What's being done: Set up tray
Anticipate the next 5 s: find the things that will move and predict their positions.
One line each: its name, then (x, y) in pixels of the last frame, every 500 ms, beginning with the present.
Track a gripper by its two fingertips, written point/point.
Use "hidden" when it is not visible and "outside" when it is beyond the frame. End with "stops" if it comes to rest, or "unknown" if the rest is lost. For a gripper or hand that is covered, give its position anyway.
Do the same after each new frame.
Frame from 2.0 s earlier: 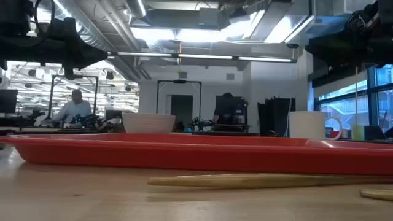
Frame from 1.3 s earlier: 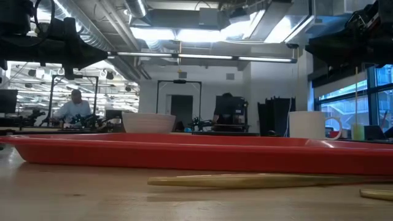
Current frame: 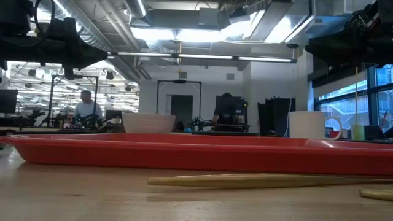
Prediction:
robot's left gripper: (108, 57)/(108, 55) (108, 57)/(108, 55) (108, 57)/(108, 55) (107, 57)/(108, 55) (105, 56)/(108, 47) (105, 56)/(108, 49) (105, 57)/(108, 49) (101, 58)/(106, 51) (102, 58)/(106, 51) (103, 60)/(107, 53) (103, 64)/(107, 57)
robot's right gripper: (308, 43)/(305, 48) (307, 43)/(304, 49) (308, 26)/(306, 33) (307, 30)/(305, 37) (308, 29)/(306, 35) (307, 29)/(305, 38) (308, 25)/(308, 42) (306, 44)/(315, 49) (308, 80)/(319, 82) (308, 101)/(318, 101) (309, 115)/(318, 114)

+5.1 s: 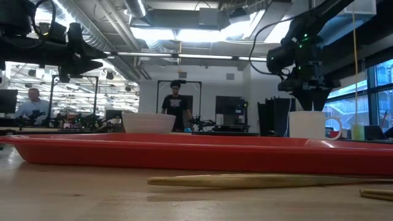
white mug: (311, 128) (306, 128) (274, 85) (234, 39) (203, 50) (173, 88) (168, 99) (163, 111) (159, 120) (156, 120) (154, 121)
robot's right gripper: (308, 117)/(317, 117) (309, 127)/(311, 127) (280, 87)/(280, 87) (238, 37)/(238, 37) (194, 49)/(194, 49) (176, 89)/(176, 89) (168, 111)/(168, 111) (168, 117)/(169, 118) (168, 117)/(170, 119) (157, 112)/(159, 114) (149, 91)/(151, 94)

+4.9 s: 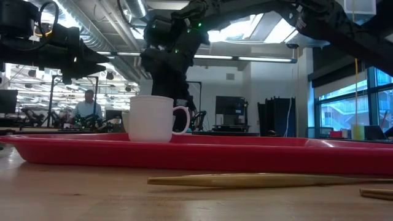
white mug: (154, 121) (154, 121) (154, 121) (154, 121) (154, 121) (151, 120) (149, 120) (149, 120) (148, 121) (144, 121) (141, 121)
robot's right gripper: (150, 104)/(153, 107) (182, 46)/(182, 49) (193, 90)/(193, 91) (186, 110)/(186, 110) (185, 113)/(185, 113) (173, 106)/(173, 106) (144, 101)/(144, 101) (133, 91)/(133, 91) (166, 88)/(166, 88) (147, 108)/(147, 108) (129, 113)/(129, 113)

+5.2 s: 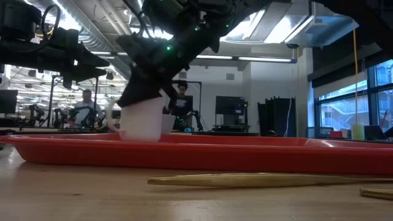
black plate: (226, 136) (226, 136) (226, 136) (226, 136) (226, 136) (226, 136) (226, 136) (225, 136) (225, 114) (215, 84) (191, 101)
robot's right gripper: (119, 102)/(119, 102) (108, 75)/(108, 75) (148, 38)/(152, 43) (219, 77)/(227, 78) (224, 92)/(233, 94) (233, 113)/(242, 118) (242, 134)/(252, 135) (245, 139)/(249, 140) (235, 115)/(235, 115) (232, 84)/(232, 84) (207, 113)/(207, 113)

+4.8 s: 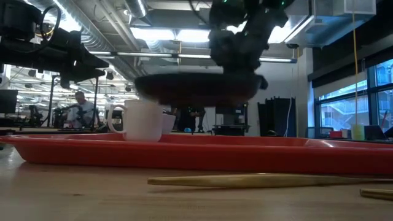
black plate: (198, 89) (181, 119) (170, 136) stops
robot's left gripper: (105, 73)/(109, 66) (107, 72)/(110, 65) (107, 72)/(110, 65) (107, 72)/(110, 65) (106, 73)/(109, 65) (106, 73)/(109, 66) (105, 73)/(109, 66) (105, 73)/(109, 66) (106, 83)/(111, 77) (125, 107)/(132, 105) (127, 120)/(134, 119)
robot's right gripper: (222, 100)/(222, 100) (209, 134)/(209, 134) (205, 135)/(206, 136) (199, 122)/(207, 128) (179, 62)/(184, 69) (176, 86)/(181, 92) (169, 106)/(174, 112) (167, 101)/(172, 106) (175, 99)/(180, 104) (204, 82)/(210, 86) (204, 81)/(210, 85)

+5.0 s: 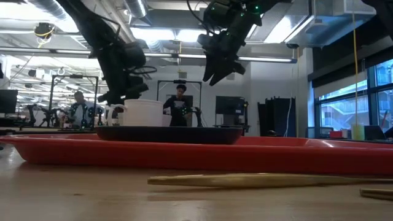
white ribbed bowl: (145, 125) (141, 119) (155, 49) (179, 35) (182, 100) (172, 108) stops
robot's left gripper: (127, 120)/(134, 119) (131, 110)/(131, 110) (156, 45)/(156, 45) (175, 60)/(175, 60) (168, 106)/(169, 106) (160, 106)/(160, 106) (159, 106)/(160, 106) (154, 107)/(157, 107) (151, 92)/(157, 89) (138, 9)/outside (21, 10)/outside
robot's right gripper: (204, 81)/(210, 85) (213, 58)/(219, 63) (236, 25)/(237, 34) (267, 28)/(268, 38) (272, 26)/(272, 36) (273, 25)/(273, 36) stops

